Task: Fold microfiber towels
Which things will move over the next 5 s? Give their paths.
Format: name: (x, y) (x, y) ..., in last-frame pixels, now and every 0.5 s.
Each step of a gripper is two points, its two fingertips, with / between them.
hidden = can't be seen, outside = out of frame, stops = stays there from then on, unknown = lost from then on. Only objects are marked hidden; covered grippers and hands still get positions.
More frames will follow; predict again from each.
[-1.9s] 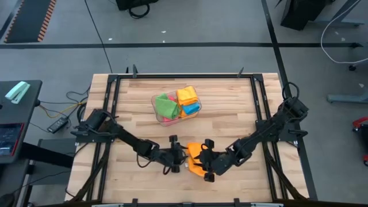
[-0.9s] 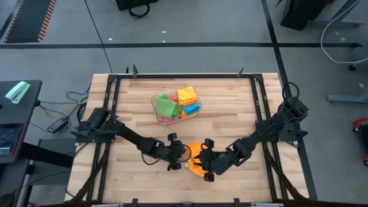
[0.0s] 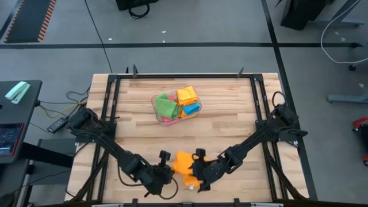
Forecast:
orange microfiber towel: (190, 168) (187, 172) (185, 167) (182, 161) (181, 157) (181, 157) (182, 158) (185, 171) (190, 181) (193, 182) (196, 181)
robot's left gripper: (174, 172)/(174, 172) (181, 167)/(181, 167) (184, 158)/(184, 158) (175, 139)/(175, 140) (159, 135)/(159, 135) (159, 137)/(159, 138) (162, 139)/(162, 139) (166, 148)/(166, 148) (166, 166)/(166, 166) (166, 164)/(166, 165) (171, 158)/(171, 160)
robot's right gripper: (189, 174)/(189, 168) (194, 191)/(192, 185) (193, 191)/(192, 185) (192, 185)/(191, 179) (194, 177)/(194, 171) (192, 174)/(192, 169) (194, 170)/(194, 169) (198, 175)/(198, 175) (210, 185)/(210, 185) (217, 186)/(217, 185) (218, 165)/(218, 164)

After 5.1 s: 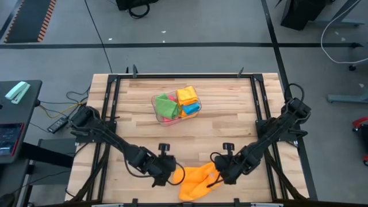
robot's left gripper: (172, 163)/(172, 165) (177, 172)/(173, 180) (178, 175)/(174, 179) (178, 176)/(178, 176) (178, 176)/(178, 177) (178, 175)/(178, 175) (178, 171)/(178, 172) stops
robot's right gripper: (220, 165)/(220, 164) (221, 167)/(221, 166) (219, 168)/(219, 167) (219, 170)/(219, 169) (229, 171)/(230, 165) (224, 185)/(223, 177) (216, 180)/(216, 174) (212, 178)/(212, 173) (221, 172)/(221, 167) (224, 170)/(224, 166) (226, 169)/(226, 167)

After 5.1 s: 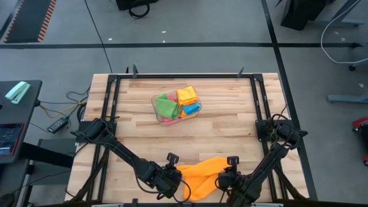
orange microfiber towel: (201, 177) (201, 184) (201, 191) (201, 197) hidden (223, 198) (225, 187) (220, 189) (220, 191) (218, 190) (217, 190)
robot's left gripper: (177, 171)/(177, 171) (178, 173)/(178, 173) (179, 186)/(179, 187) (176, 199)/(176, 199) outside (173, 185)/(172, 186) (179, 164)/(179, 166) (190, 165)/(190, 169) (198, 160)/(197, 170) (198, 163)/(196, 172) (198, 168)/(196, 175)
robot's right gripper: (225, 169)/(225, 168) (224, 171)/(224, 171) (227, 183)/(227, 183) (236, 201)/(236, 201) outside (226, 179)/(226, 179) (217, 158)/(217, 158) (218, 165)/(218, 165) (222, 171)/(221, 171) (216, 174)/(216, 173) (212, 168)/(212, 168)

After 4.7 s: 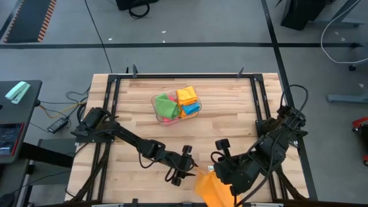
orange microfiber towel: (217, 190) (216, 190) (212, 186) (202, 171) (196, 146) (196, 143) (198, 146) stops
robot's left gripper: (198, 167)/(196, 175) (197, 170)/(196, 172) (181, 172)/(181, 172) (163, 156)/(163, 156) (158, 129)/(158, 129) (166, 130)/(166, 131) (170, 137)/(170, 138) (183, 153)/(183, 153) (188, 161)/(188, 161) (190, 167)/(190, 167) (189, 170)/(189, 173)
robot's right gripper: (213, 170)/(213, 170) (212, 167)/(211, 167) (217, 159)/(217, 158) (209, 133)/(209, 133) (204, 112)/(204, 111) (204, 108)/(204, 107) (211, 118)/(211, 117) (220, 129)/(220, 128) (224, 141)/(224, 140) (225, 148)/(225, 147) (231, 155)/(229, 150)

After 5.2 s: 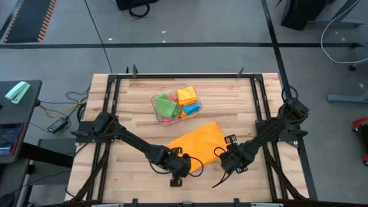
orange microfiber towel: (199, 147) (199, 147) (199, 147) (199, 147) (201, 148) (202, 151) (203, 153) (202, 157) (202, 159) (207, 156) (209, 154)
robot's left gripper: (185, 168)/(185, 173) (179, 157)/(178, 163) (169, 159)/(168, 163) (165, 157)/(165, 159) (170, 159)/(168, 163) (176, 156)/(173, 164) (174, 158)/(172, 162) (168, 168)/(168, 168) (178, 162)/(178, 162) (190, 151)/(190, 152) (198, 141)/(198, 141)
robot's right gripper: (233, 155)/(231, 150) (216, 168)/(215, 162) (194, 175)/(193, 169) (182, 174)/(181, 169) (188, 173)/(188, 172) (192, 175)/(192, 175) (193, 179)/(193, 179) (192, 185)/(192, 185) (200, 187)/(200, 187) (212, 175)/(212, 175) (221, 162)/(221, 162)

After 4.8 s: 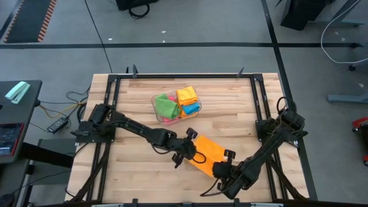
orange microfiber towel: (208, 156) (210, 152) (211, 152) (212, 150) (211, 149) (212, 149) (209, 149) (202, 148) (202, 149) (201, 161) (200, 173)
robot's left gripper: (195, 146)/(195, 146) (201, 136)/(201, 136) (200, 135)/(199, 139) (201, 142)/(198, 149) (195, 145)/(191, 152) (196, 144)/(191, 150) (190, 152)/(189, 152) (184, 157)/(184, 158) (183, 157)/(183, 158) (183, 158)/(183, 159) (181, 171)/(181, 172)
robot's right gripper: (217, 169)/(217, 168) (223, 155)/(223, 155) (224, 157)/(225, 153) (227, 161)/(229, 154) (215, 172)/(215, 164) (213, 168)/(214, 160) (210, 171)/(211, 163) (208, 170)/(209, 159) (211, 168)/(210, 158) (214, 164)/(213, 160) (211, 178)/(211, 178)

